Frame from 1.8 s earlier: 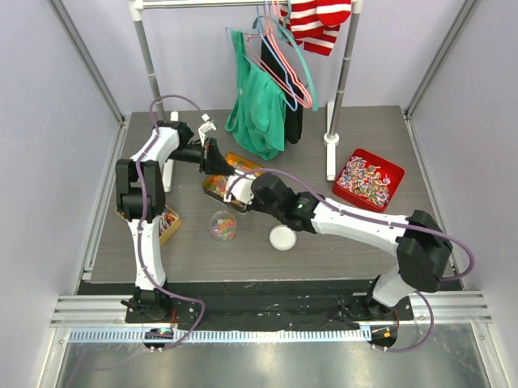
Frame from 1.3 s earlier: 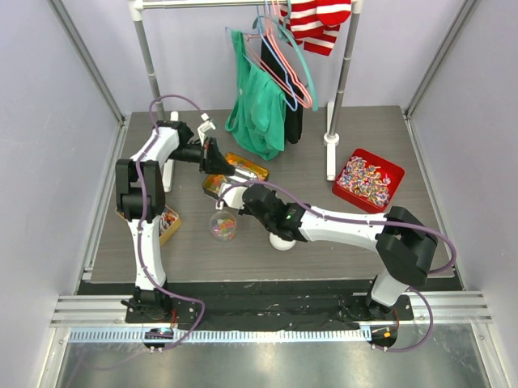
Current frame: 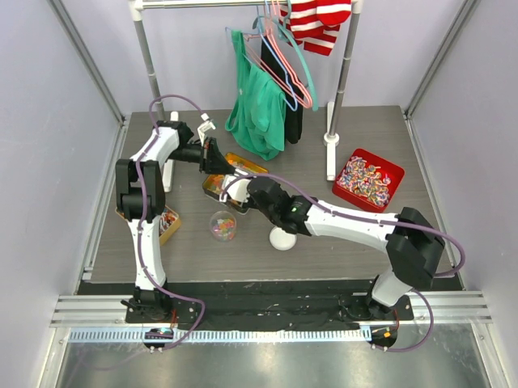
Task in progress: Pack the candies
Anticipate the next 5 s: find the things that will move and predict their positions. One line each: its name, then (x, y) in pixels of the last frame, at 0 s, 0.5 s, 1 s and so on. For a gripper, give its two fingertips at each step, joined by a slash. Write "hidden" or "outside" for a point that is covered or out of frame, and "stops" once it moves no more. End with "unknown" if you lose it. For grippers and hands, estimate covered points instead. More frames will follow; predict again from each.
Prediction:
robot's left gripper: (235, 172)/(235, 172) (235, 172)/(235, 173) (237, 175)/(237, 175) (239, 177)/(239, 177) (241, 176)/(239, 179) (227, 159)/(226, 164) (218, 158)/(224, 161) (201, 158)/(218, 162) (201, 163)/(219, 171) (201, 163)/(216, 172) (209, 168)/(212, 171)

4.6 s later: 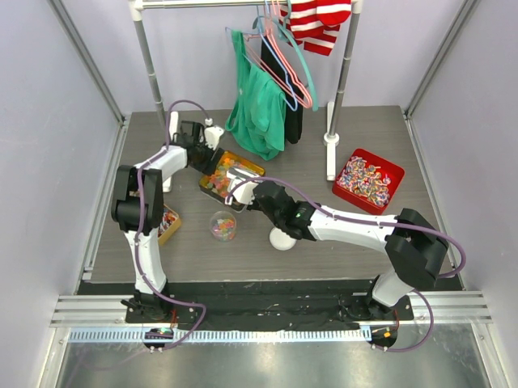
gold candy tin: (231, 180) (229, 179) (228, 178) (230, 172) (233, 170) (234, 172) (235, 175) (236, 177) stops
metal scoop: (244, 175) (244, 178) (250, 174) (257, 172) (259, 171) (258, 173) (248, 179) (237, 185) stops
robot's left gripper: (200, 163)/(214, 171) (211, 169)/(212, 170) (213, 166)/(213, 166) (214, 163)/(215, 163) (212, 157)/(213, 157) (215, 156)/(216, 156) (221, 157)/(221, 157) stops
robot's right gripper: (264, 186)/(265, 186) (264, 188)/(265, 187) (268, 179)/(268, 178) (268, 173)/(268, 172) (268, 168)/(268, 167) (271, 169)/(270, 169) (271, 176)/(271, 176) (271, 180)/(270, 179) (265, 184)/(265, 183) (262, 184)/(262, 183) (254, 190)/(254, 189)

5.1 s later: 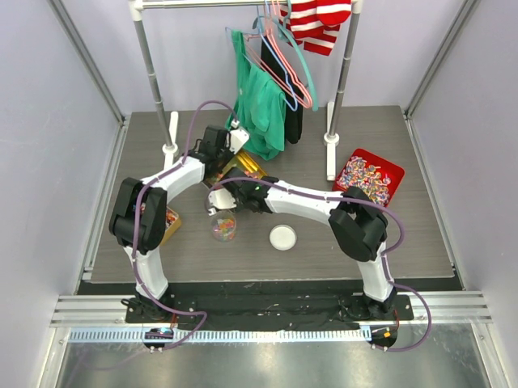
gold candy tin: (238, 178) (240, 179) (241, 179) (238, 177) (232, 172) (229, 172) stops
metal scoop: (236, 184) (247, 183) (257, 181) (259, 184) (253, 194) (245, 208) (245, 210) (243, 206) (249, 192) (256, 176) (260, 171)
robot's left gripper: (220, 160)/(220, 160) (218, 161)/(219, 162) (221, 164)/(222, 164) (216, 165)/(217, 165) (209, 163)/(210, 163) (206, 165)/(206, 165) (206, 166)/(207, 166) (206, 166)/(206, 166) (206, 166)/(206, 166) (206, 164)/(207, 164) (210, 161)/(211, 161)
robot's right gripper: (254, 192)/(254, 191) (252, 196)/(252, 195) (258, 197)/(259, 196) (266, 194)/(267, 193) (267, 199)/(267, 199) (262, 209)/(262, 208) (257, 208)/(257, 207) (253, 207)/(253, 206) (253, 206)/(252, 206) (271, 173)/(271, 173) (272, 170)/(272, 169)

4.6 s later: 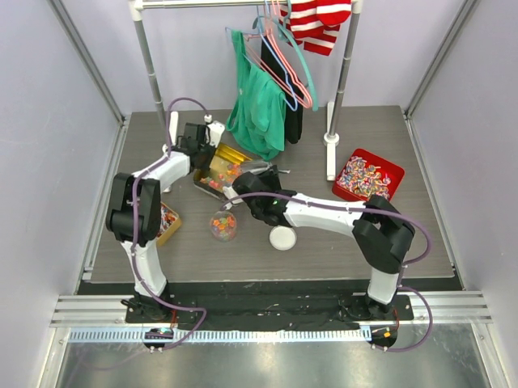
gold candy tin: (226, 173) (228, 175) (229, 177) (231, 178) (234, 176) (237, 175) (238, 176) (241, 182) (236, 180) (231, 176) (227, 175)
metal scoop: (261, 168) (260, 172) (259, 175) (258, 183) (253, 188) (249, 190) (246, 191) (251, 187) (258, 183) (251, 197) (247, 209)
robot's left gripper: (207, 162)/(207, 162) (213, 162)/(214, 162) (220, 162)/(220, 163) (223, 159)/(223, 160) (228, 160)/(228, 161) (228, 161)/(228, 161) (229, 162)/(230, 162) (229, 164)/(230, 164) (222, 166)/(222, 166) (213, 167)/(214, 167) (207, 169)/(207, 169)
robot's right gripper: (274, 168)/(274, 167) (271, 171)/(271, 170) (271, 172)/(270, 171) (272, 181)/(272, 181) (264, 186)/(263, 185) (265, 190)/(265, 189) (257, 197)/(257, 196) (257, 197)/(257, 196) (265, 193)/(265, 192) (269, 194)/(269, 193) (260, 207)/(260, 206)

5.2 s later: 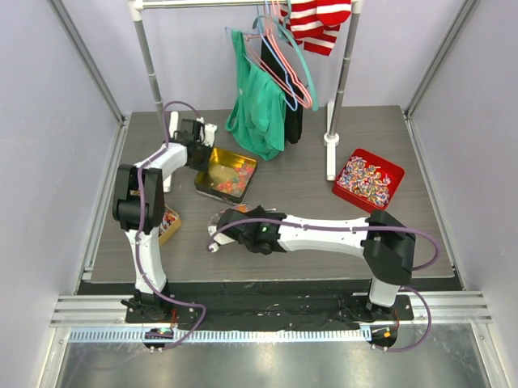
metal scoop: (248, 211) (244, 215) (243, 213) (240, 211) (240, 209) (240, 199) (277, 167) (295, 175) (305, 179) stops
robot's left gripper: (207, 170)/(207, 170) (206, 171)/(206, 171) (199, 172)/(208, 173) (198, 169)/(210, 171) (197, 168)/(209, 170) (196, 166)/(208, 167) (187, 165)/(209, 169) (174, 162)/(199, 171) (176, 187)/(199, 198) (182, 190)/(203, 201) (195, 198)/(211, 213)
robot's right gripper: (259, 209)/(258, 208) (257, 212)/(257, 211) (256, 209)/(256, 209) (255, 206)/(254, 205) (256, 204)/(255, 203) (253, 192)/(253, 191) (311, 175)/(311, 174) (320, 193)/(321, 192) (316, 199)/(316, 199) (316, 205)/(320, 199) (307, 201)/(311, 196)

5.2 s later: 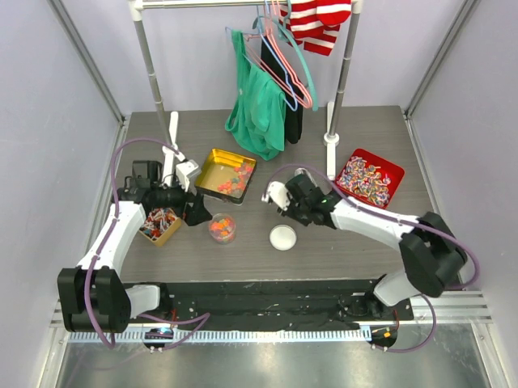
clear round jar: (222, 228) (222, 228) (222, 228) (222, 228) (223, 230) (223, 232) (225, 235) (228, 238) (231, 241) (233, 241) (239, 239)
white round lid: (282, 238) (282, 238) (282, 238) (283, 237) (284, 232) (285, 226) (288, 223) (292, 220) (296, 217) stops
robot's left gripper: (198, 200)/(212, 216) (202, 204)/(215, 221) (201, 204)/(215, 220) (201, 204)/(215, 221) (204, 209)/(218, 225) (212, 216)/(225, 233) (229, 220)/(239, 239) (245, 215)/(253, 235) (211, 211)/(221, 237) (202, 224)/(207, 251) (230, 226)/(232, 252)
robot's right gripper: (298, 216)/(300, 210) (294, 225)/(297, 220) (288, 224)/(290, 218) (288, 232)/(291, 226) (289, 229)/(289, 229) (289, 216)/(289, 216) (294, 201)/(294, 201) (304, 197)/(304, 197) (302, 202)/(302, 202) stops

